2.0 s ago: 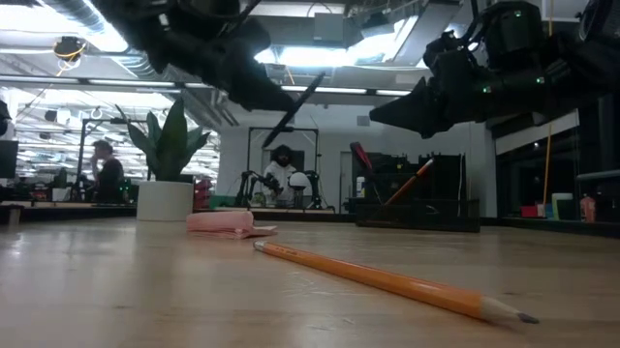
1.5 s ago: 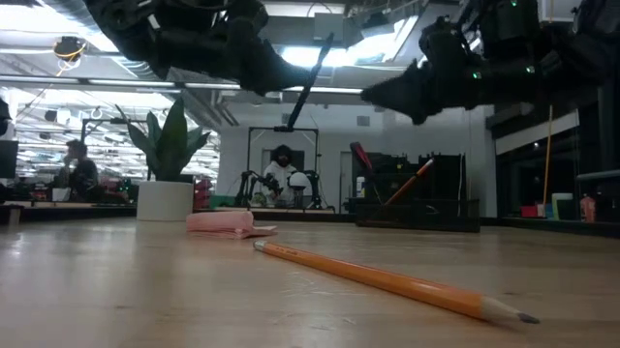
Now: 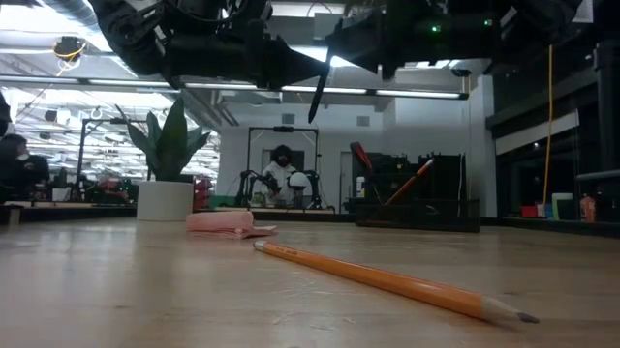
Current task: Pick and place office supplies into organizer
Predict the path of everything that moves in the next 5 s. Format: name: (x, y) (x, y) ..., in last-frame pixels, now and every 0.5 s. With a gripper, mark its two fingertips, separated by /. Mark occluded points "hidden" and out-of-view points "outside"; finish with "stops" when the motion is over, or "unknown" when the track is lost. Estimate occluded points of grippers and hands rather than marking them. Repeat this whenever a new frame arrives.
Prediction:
black pen: (325, 72) (324, 72) (324, 72) (339, 81) (358, 94) (376, 109) (387, 138) (393, 162) (392, 179) (392, 188) (392, 188)
robot's left gripper: (327, 68)/(328, 67) (328, 65)/(328, 65) (326, 73)/(328, 70) (302, 71)/(302, 70) (292, 78)/(292, 78) (264, 84)/(264, 84) (252, 90)/(252, 90) stops
robot's right gripper: (326, 42)/(329, 50) (326, 36)/(327, 39) (326, 34)/(327, 37) (328, 60)/(329, 62) (343, 79)/(345, 80) (371, 83)/(373, 84) (391, 112)/(394, 113) (385, 135)/(387, 135) (386, 142)/(389, 143) (384, 145)/(391, 146) (372, 113)/(379, 116)

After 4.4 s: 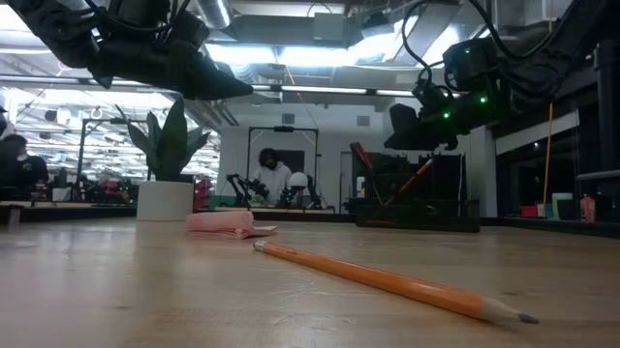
orange pencil: (396, 283) (396, 283) (396, 283) (396, 283) (396, 283) (396, 283) (396, 283) (396, 283) (398, 283) (404, 283) (410, 283)
robot's left gripper: (252, 91)/(252, 91) (251, 93)/(251, 93) (251, 89)/(251, 89) (248, 81)/(248, 81) (245, 69)/(244, 69) (230, 66)/(230, 66) (209, 65)/(209, 65) (206, 68)/(206, 68) stops
robot's right gripper: (384, 145)/(392, 147) (375, 116)/(381, 119) (361, 94)/(366, 98) (343, 80)/(347, 85) (347, 49)/(351, 59) (325, 48)/(336, 65) (288, 95)/(307, 111) (293, 174)/(304, 178) (283, 212)/(301, 215) (277, 229)/(308, 230) (320, 267)/(345, 259)

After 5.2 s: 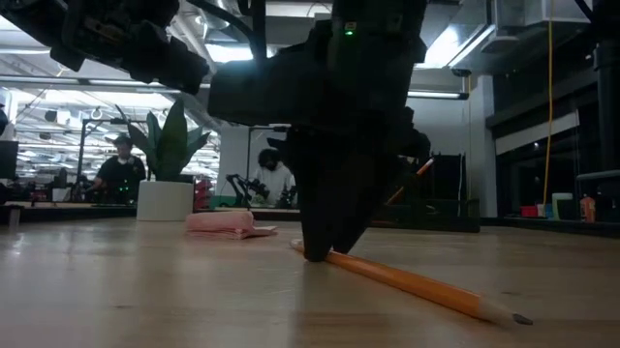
orange pencil: (412, 283) (421, 276) (423, 270) (414, 266) (405, 262) (402, 260) (402, 260) (405, 259) (411, 259) (418, 260) (425, 261)
robot's right gripper: (327, 267)/(350, 258) (332, 270)/(347, 263) (330, 268)/(335, 265) (329, 270)/(339, 263) (338, 276)/(351, 268) (331, 276)/(347, 269) (331, 277)/(346, 270) (334, 275)/(342, 271) (336, 273)/(338, 272) (339, 265)/(341, 265) (334, 249)/(334, 248)

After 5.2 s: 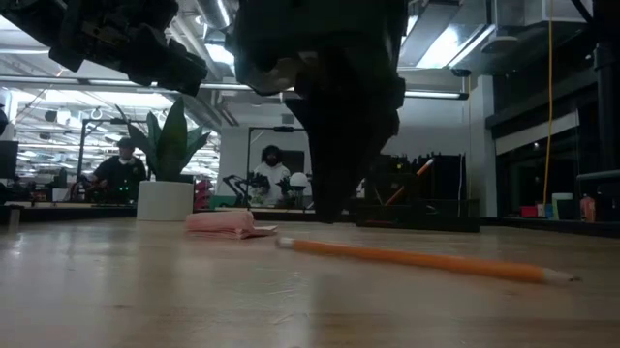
orange pencil: (428, 261) (440, 255) stops
robot's left gripper: (203, 75)/(203, 74) (203, 76)/(203, 75) (201, 78)/(201, 78) (199, 79)/(199, 79) (194, 86)/(194, 86) (194, 86)/(193, 86) (194, 89)/(194, 89) stops
robot's right gripper: (329, 222)/(330, 222) (367, 222)/(369, 221) (387, 203)/(392, 196) (375, 180)/(384, 178) (384, 182)/(401, 189) (398, 198)/(414, 204) (393, 216)/(409, 219) (392, 259)/(407, 255) (409, 262)/(420, 256) (409, 262)/(419, 255) (399, 261)/(405, 258)

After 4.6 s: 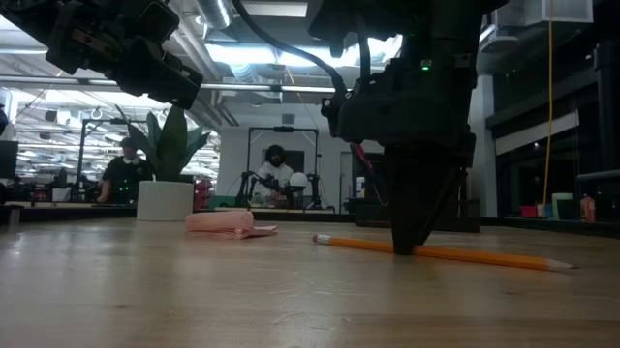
orange pencil: (445, 253) (444, 253) (443, 253) (442, 252) (441, 251) (438, 251) (438, 251) (436, 251) (424, 243) (407, 213) (392, 166)
robot's right gripper: (409, 262)/(418, 255) (398, 261)/(404, 258) (404, 276)/(412, 273) (401, 275)/(408, 271) (401, 273)/(404, 272) (402, 272)/(404, 271) (402, 272)/(404, 272) (402, 271)/(404, 270) (381, 244)/(382, 243) (369, 203)/(371, 203) (360, 153)/(362, 154)

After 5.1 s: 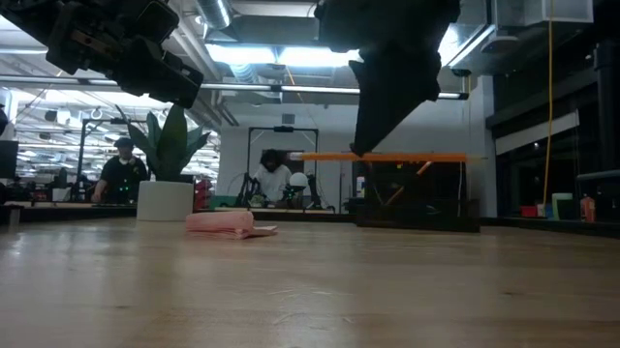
orange pencil: (388, 157) (427, 244) stops
robot's left gripper: (194, 91)/(194, 91) (194, 91)/(194, 91) (194, 91)/(194, 91) (194, 91)/(193, 91) (194, 91)/(193, 91) (194, 92)/(193, 92) (190, 106)/(190, 106) stops
robot's right gripper: (361, 153)/(362, 154) (361, 154)/(362, 154) (371, 162)/(374, 164) (368, 165)/(378, 170) (376, 167)/(387, 173) (370, 186)/(386, 191) (369, 198)/(389, 201) (380, 253)/(398, 247) (384, 271)/(401, 262) stops

